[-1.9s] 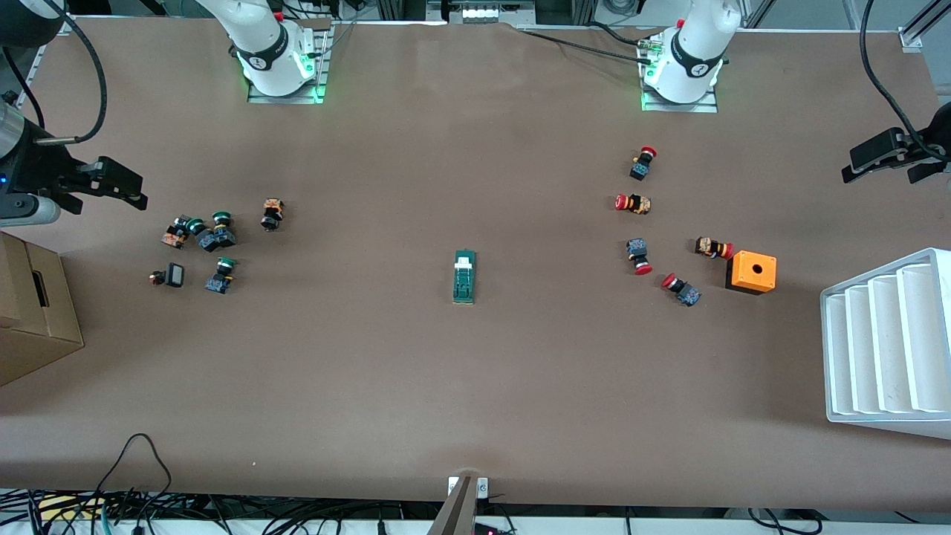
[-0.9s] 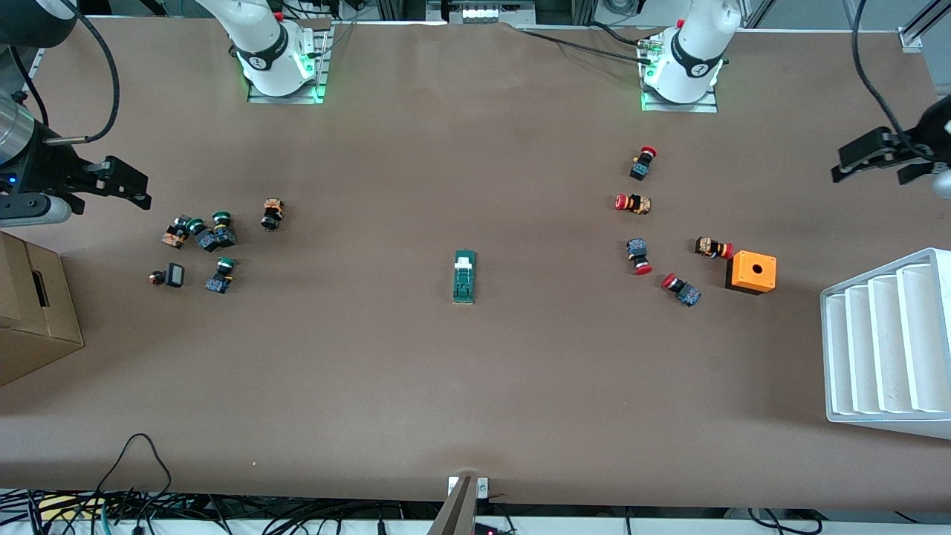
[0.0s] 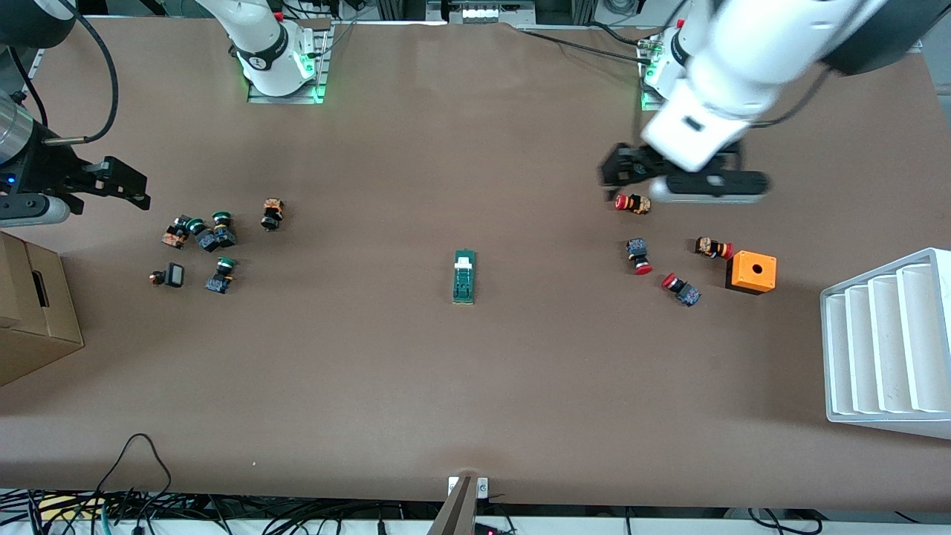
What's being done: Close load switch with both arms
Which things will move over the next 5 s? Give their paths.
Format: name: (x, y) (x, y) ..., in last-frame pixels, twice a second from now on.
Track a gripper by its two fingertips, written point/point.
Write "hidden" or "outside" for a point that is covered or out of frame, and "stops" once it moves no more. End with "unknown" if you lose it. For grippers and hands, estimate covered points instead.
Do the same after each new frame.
robot's left gripper: (612, 195)/(669, 196) (508, 216)/(562, 217) (469, 235)/(517, 233) (452, 255)/(493, 255) (447, 255)/(486, 256) (438, 257)/(476, 260) (440, 263)/(477, 267) (442, 264)/(479, 268) (447, 266)/(478, 269) (455, 269)/(475, 270) (455, 269)/(475, 270)
robot's right gripper: (85, 209)/(146, 205) (88, 216)/(148, 212) (116, 230)/(173, 225) (123, 234)/(179, 226) (147, 245)/(197, 238) (207, 267)/(249, 270) (280, 278)/(317, 297) (355, 283)/(384, 311) (407, 264)/(427, 293) (439, 246)/(455, 273) (450, 255)/(462, 275)

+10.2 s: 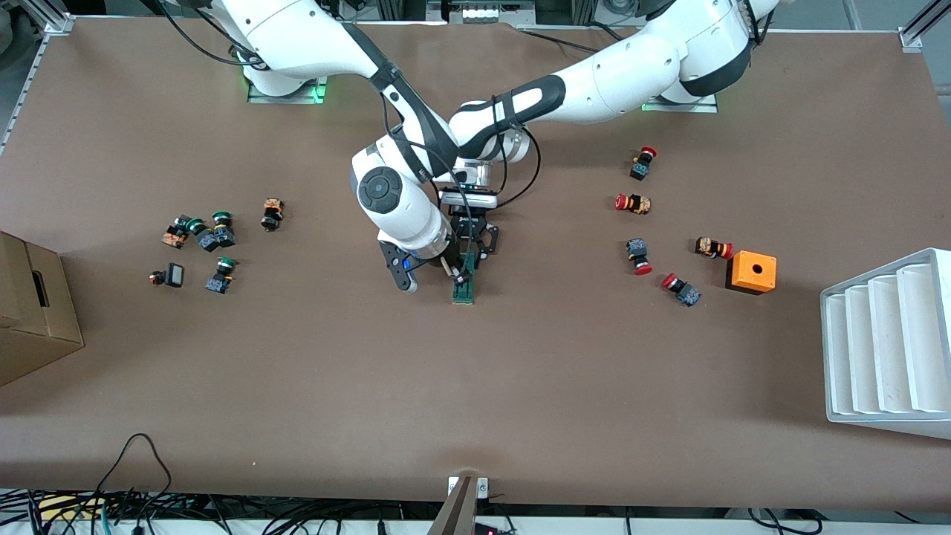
white load switch lever: (462, 272) (462, 274) (462, 277) (462, 283) (462, 293) stops
robot's left gripper: (455, 269)/(475, 270) (455, 269)/(475, 270) (455, 269)/(475, 270) (455, 269)/(475, 270) (455, 269)/(475, 270) (455, 269)/(475, 270) (455, 269)/(475, 270) (455, 269)/(475, 270) (454, 269)/(479, 271) (446, 262)/(484, 264) (427, 225)/(467, 226)
robot's right gripper: (461, 267)/(467, 277) (462, 269)/(466, 275) (462, 272)/(465, 279) (461, 276)/(465, 283) (461, 285)/(464, 292) (454, 296)/(457, 304) (453, 297)/(456, 306) (433, 295)/(443, 318) (293, 268)/(324, 295) (169, 233)/(216, 239) (124, 215)/(179, 215)

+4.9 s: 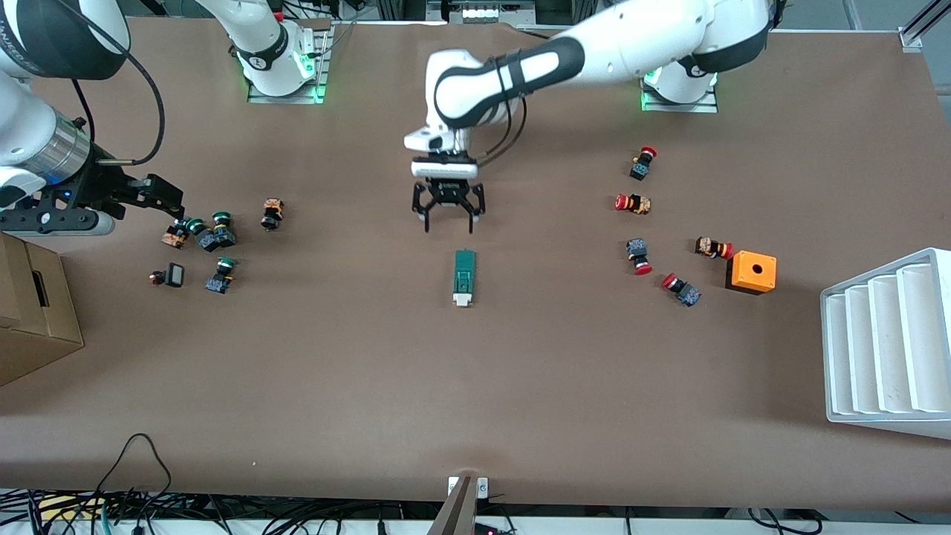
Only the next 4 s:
robot's left gripper: (429, 231)/(469, 232) (426, 192)/(470, 193) (441, 165)/(492, 167) (512, 190)/(571, 197) (656, 219)/(719, 228) (711, 221)/(770, 225) (789, 198)/(847, 195) (831, 191)/(893, 189) (845, 185)/(908, 186)
robot's right gripper: (125, 215)/(179, 215) (121, 212)/(176, 212) (110, 198)/(167, 198) (104, 194)/(162, 196) (99, 197)/(158, 200) stops

